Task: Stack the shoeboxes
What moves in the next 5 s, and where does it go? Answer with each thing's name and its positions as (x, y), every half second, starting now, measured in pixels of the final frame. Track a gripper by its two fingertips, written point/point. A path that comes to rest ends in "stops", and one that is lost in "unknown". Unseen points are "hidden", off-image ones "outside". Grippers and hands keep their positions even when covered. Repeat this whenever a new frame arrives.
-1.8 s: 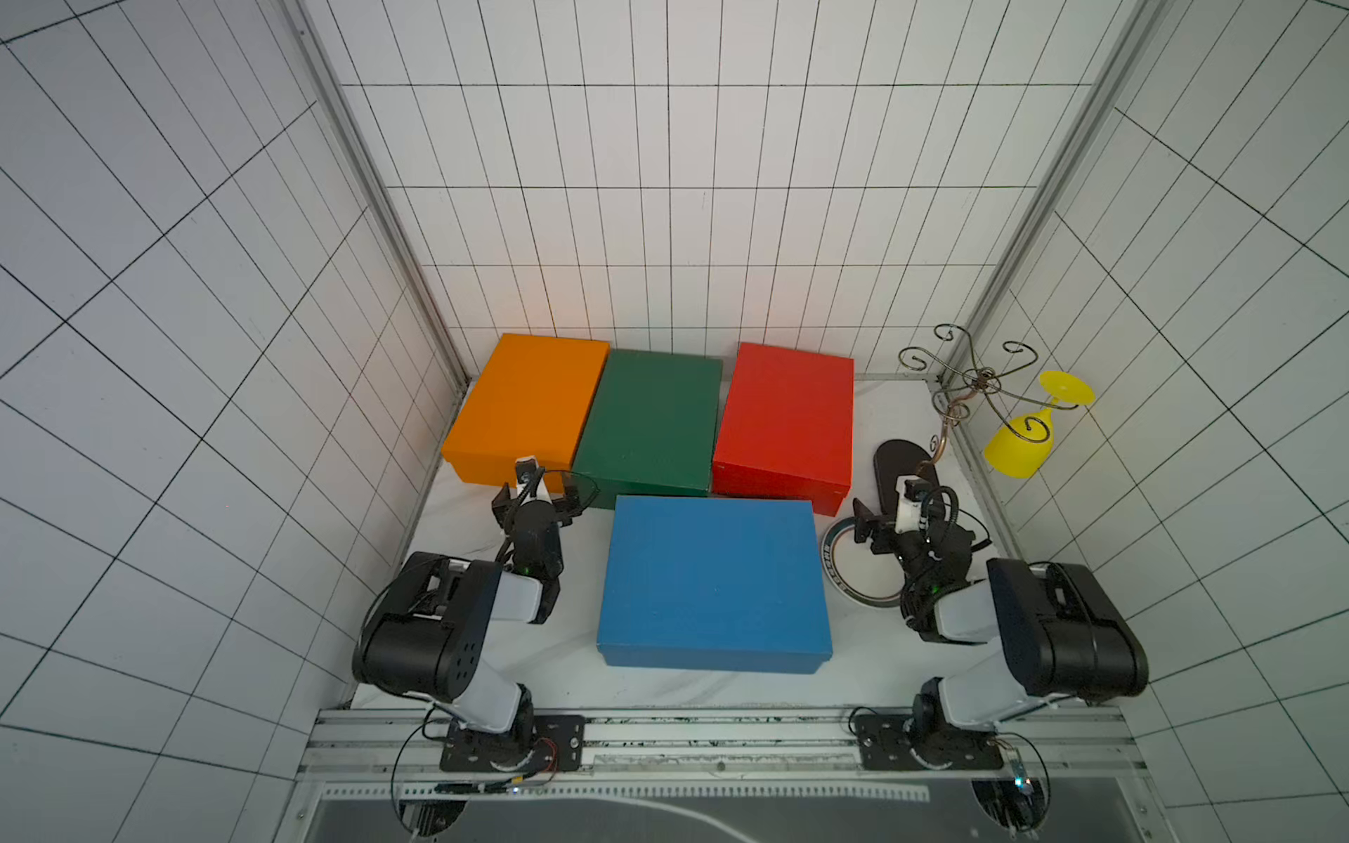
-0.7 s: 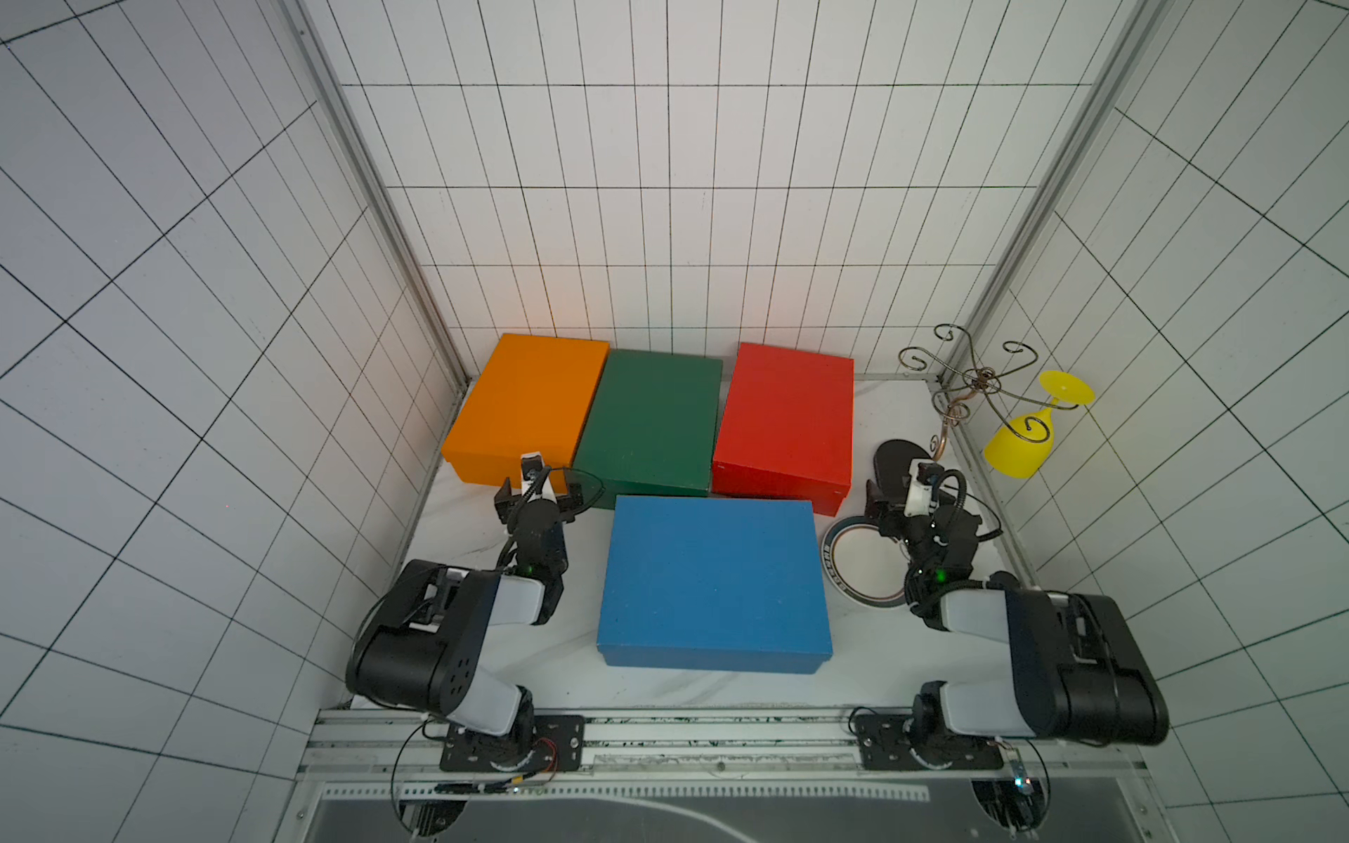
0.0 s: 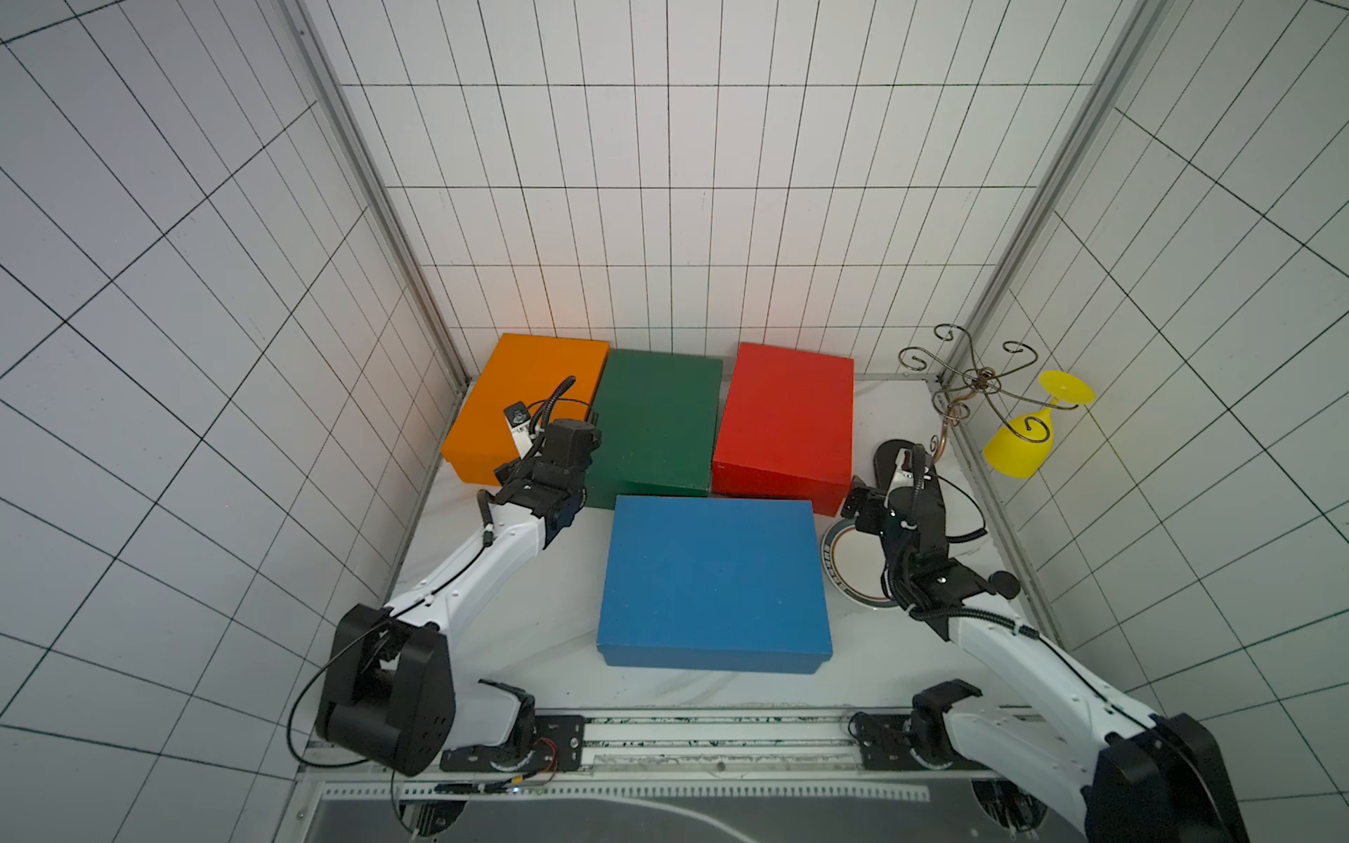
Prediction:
blue shoebox: (715, 584) (715, 584) (714, 584) (713, 584) (712, 584) (704, 586) (683, 573) (668, 523) (662, 468) (661, 428) (666, 416)
robot's left gripper: (510, 466)/(558, 440) (557, 489)/(606, 471) (583, 545)/(628, 532) (603, 564)/(643, 551) (616, 560)/(646, 548) (610, 559)/(639, 546) (588, 542)/(621, 528) (567, 495)/(603, 478) (557, 457)/(591, 435) (559, 426)/(585, 400) (565, 412)/(592, 382)
robot's right gripper: (855, 479)/(911, 493) (826, 524)/(871, 530) (806, 540)/(844, 542) (789, 558)/(822, 562) (782, 561)/(806, 567) (775, 566)/(798, 572) (761, 564)/(784, 568) (746, 507)/(770, 510) (727, 429)/(754, 432) (717, 385)/(740, 391) (714, 349)/(746, 359)

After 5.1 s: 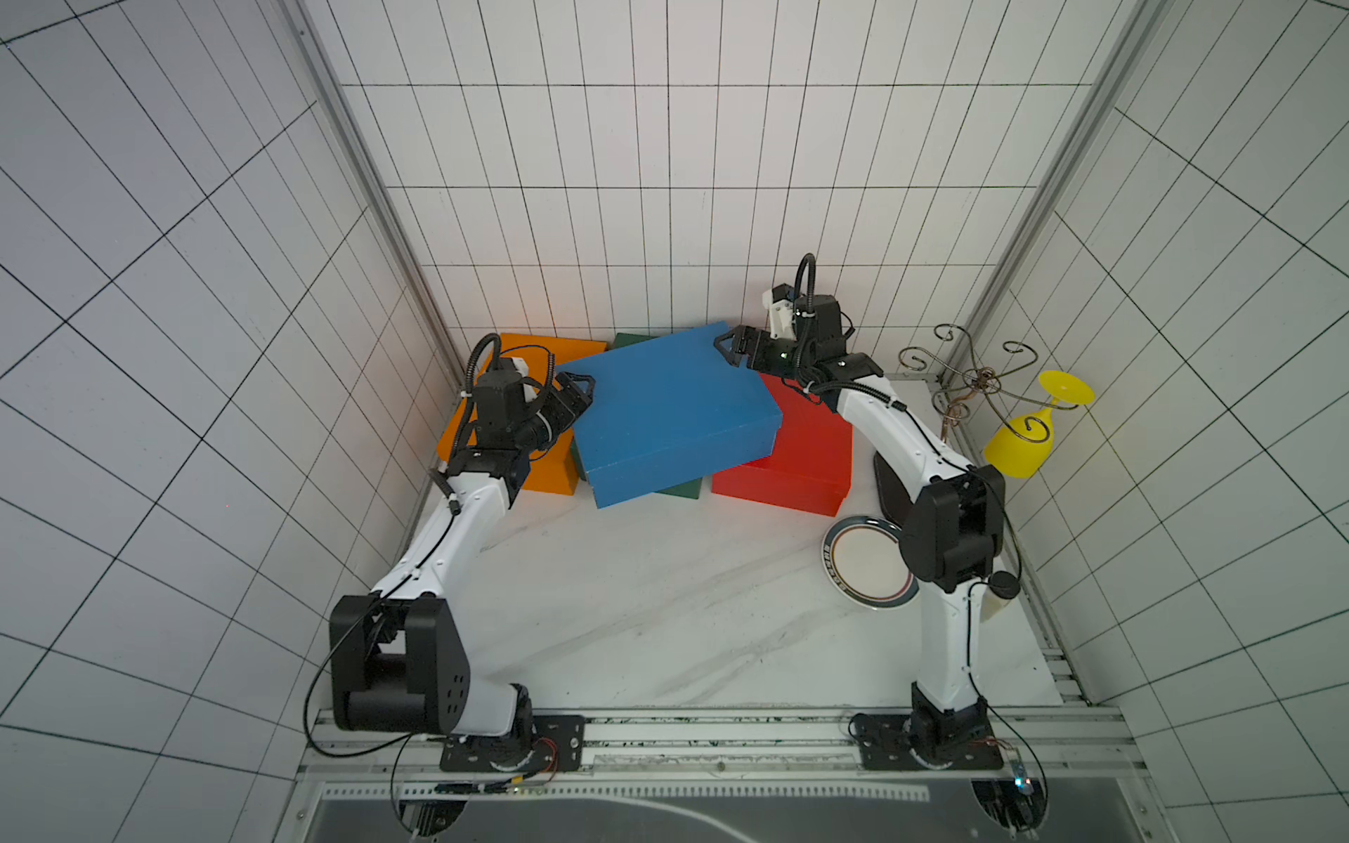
blue shoebox: (668, 415) (668, 415) (668, 415) (668, 415) (672, 415) (674, 405) (676, 390) (675, 386) (674, 385) (674, 383) (661, 381)
robot's left gripper: (564, 410)/(591, 380) (539, 370)/(564, 346) (554, 348)/(577, 329) (563, 347)/(585, 329) (569, 352)/(591, 335) (572, 360)/(592, 344) (571, 368)/(591, 352) (575, 406)/(595, 387) (539, 349)/(560, 329) (582, 359)/(600, 341) (583, 386)/(597, 366)
robot's right gripper: (719, 340)/(752, 350) (761, 328)/(794, 332) (779, 430)/(781, 430) (776, 475)/(778, 475) (768, 479)/(770, 479) (761, 435)/(763, 435) (737, 413)/(739, 413) (737, 410)/(738, 410) (767, 396)/(768, 396) (759, 382)/(760, 382) (740, 387)/(741, 388)

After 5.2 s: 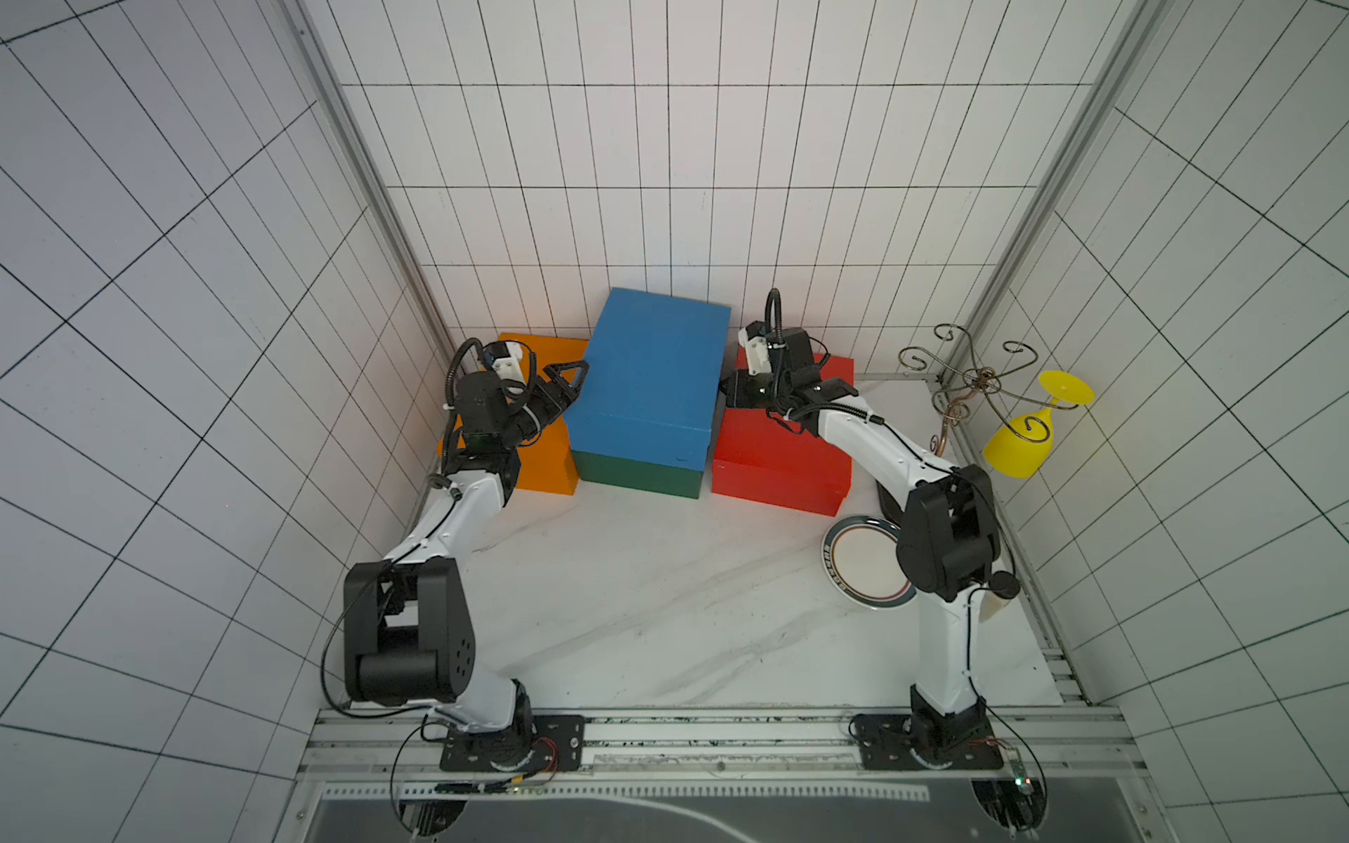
robot's left gripper: (568, 383)/(585, 365) (559, 404)/(576, 383) (565, 403)/(582, 380) (545, 383)/(556, 372) (556, 449)/(557, 449) (585, 472)/(585, 471) (564, 479)/(564, 479) (546, 467)/(546, 466) (583, 450)/(583, 449) (564, 417)/(565, 417) (580, 413)/(580, 412)
robot's right gripper: (723, 384)/(724, 384) (715, 387)/(716, 387) (727, 404)/(728, 404) (739, 422)/(741, 422) (738, 449)/(739, 449) (721, 459)/(722, 459) stops

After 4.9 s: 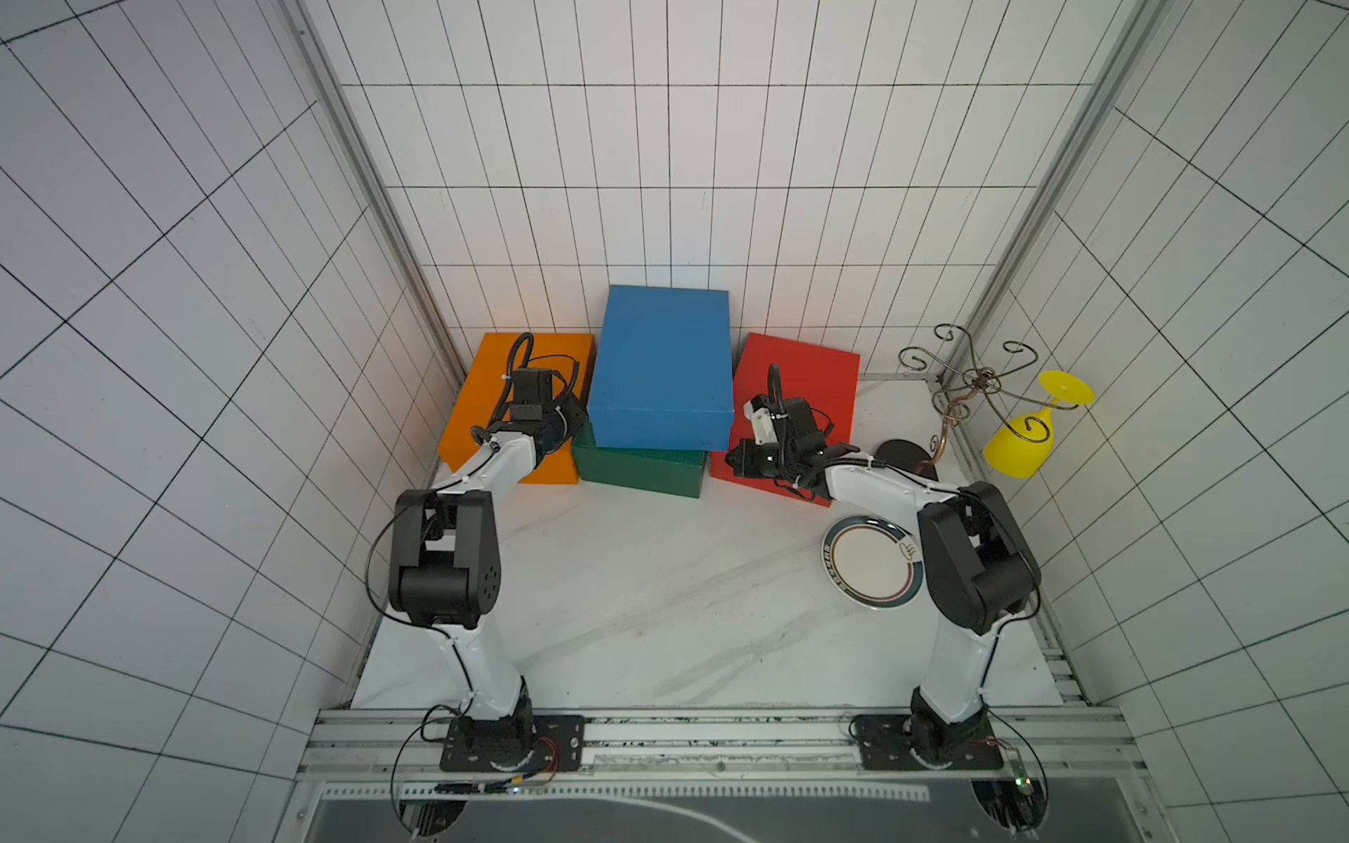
blue shoebox: (662, 369) (664, 369) (674, 373) (674, 375) (670, 375) (670, 375) (666, 379) (657, 387) (647, 396) stops
green shoebox: (649, 417) (651, 417) (662, 415) (666, 417) (666, 417) (666, 417) (663, 421) (655, 430) (647, 438) stops
robot's left gripper: (578, 413)/(579, 413) (571, 422)/(571, 421) (590, 434)/(591, 434) (598, 459)/(598, 458) (582, 458)/(582, 458) (591, 447)/(592, 447) (600, 444)/(601, 444) (596, 448)/(596, 448) (581, 474)/(582, 474) (566, 478)/(566, 478) (555, 452)/(557, 451)
robot's right gripper: (728, 458)/(729, 458) (728, 458)/(729, 458) (729, 454)/(730, 454) (725, 454)/(726, 454) (742, 456)/(743, 456) (741, 474)/(743, 475) (733, 457)/(734, 458) (726, 457)/(727, 458) (719, 471)/(720, 472) (726, 476)/(728, 476) (773, 460)/(774, 461)

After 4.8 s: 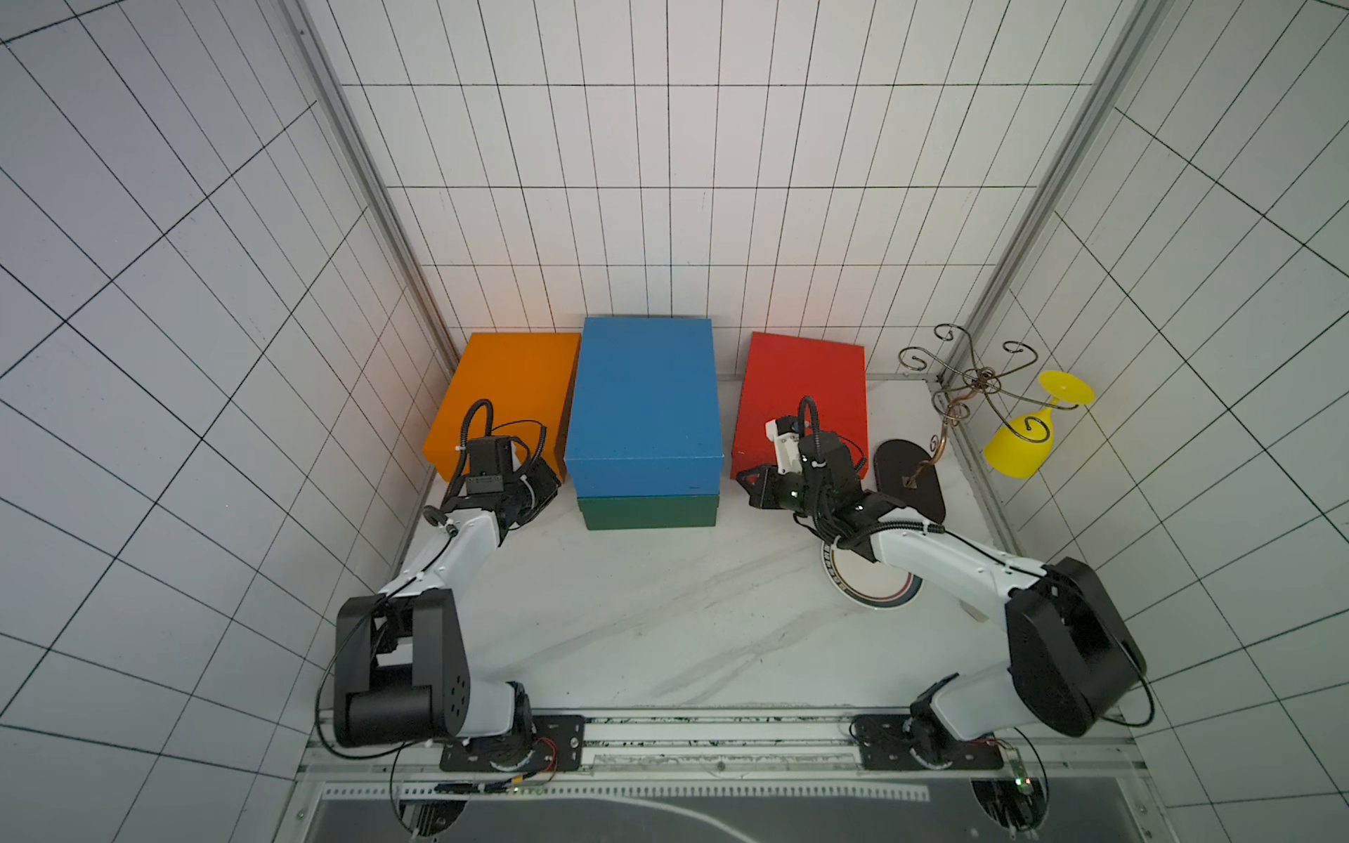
blue shoebox: (647, 407) (647, 407) (647, 407) (647, 407) (647, 407) (647, 407) (647, 407) (664, 407) (680, 406) (687, 404) (691, 403)
green shoebox: (647, 447) (647, 447) (647, 447) (647, 447) (647, 447) (647, 447) (647, 447) (664, 447) (679, 446) stops
robot's left gripper: (556, 481)/(557, 481) (605, 378)/(624, 371) (720, 424)/(768, 428) (737, 422)/(783, 428) (560, 370)/(566, 367) (533, 467)/(533, 466) (562, 505)/(563, 504) (605, 499)/(606, 499) (636, 486)/(636, 485) (585, 461)/(586, 460) (458, 434)/(482, 406)
robot's right gripper: (740, 475)/(741, 475) (801, 459)/(802, 459) (842, 454)/(850, 458) (830, 454)/(844, 459) (777, 421)/(784, 422) (699, 433)/(701, 432) (689, 442)/(691, 441) (689, 441)/(691, 440) (689, 442)/(691, 441) (673, 434)/(676, 432) (589, 446)/(595, 443)

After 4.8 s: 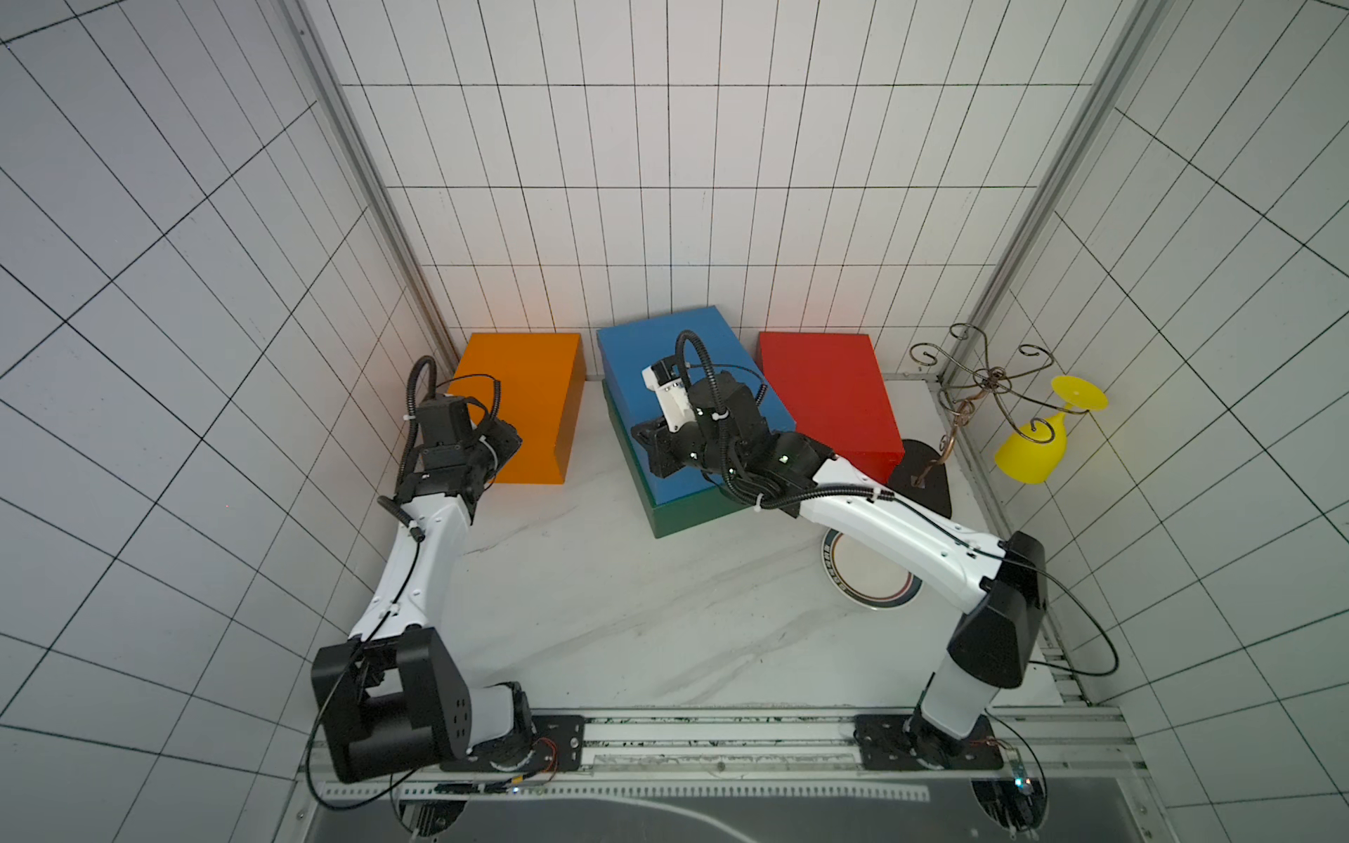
orange shoebox: (506, 409) (506, 409) (507, 409) (510, 409) (515, 411) (521, 418) (525, 421) (525, 421) (525, 421) (527, 427) (537, 449)
robot's left gripper: (504, 439)/(512, 429) (433, 430)/(466, 394) (430, 429)/(467, 400) (428, 427)/(468, 401) (446, 445)/(477, 420) (449, 465)/(481, 439) (462, 502)/(498, 476) (465, 404)/(505, 378) (527, 393)/(533, 389) (527, 416)/(528, 415) (532, 450)/(533, 449)
robot's right gripper: (632, 432)/(636, 430) (543, 478)/(559, 467) (552, 491)/(567, 480) (554, 487)/(571, 475) (553, 487)/(572, 474) (552, 471)/(572, 459) (562, 465)/(584, 453) (574, 466)/(595, 454) (583, 469)/(603, 457) (581, 461)/(591, 455) (589, 434)/(602, 427)

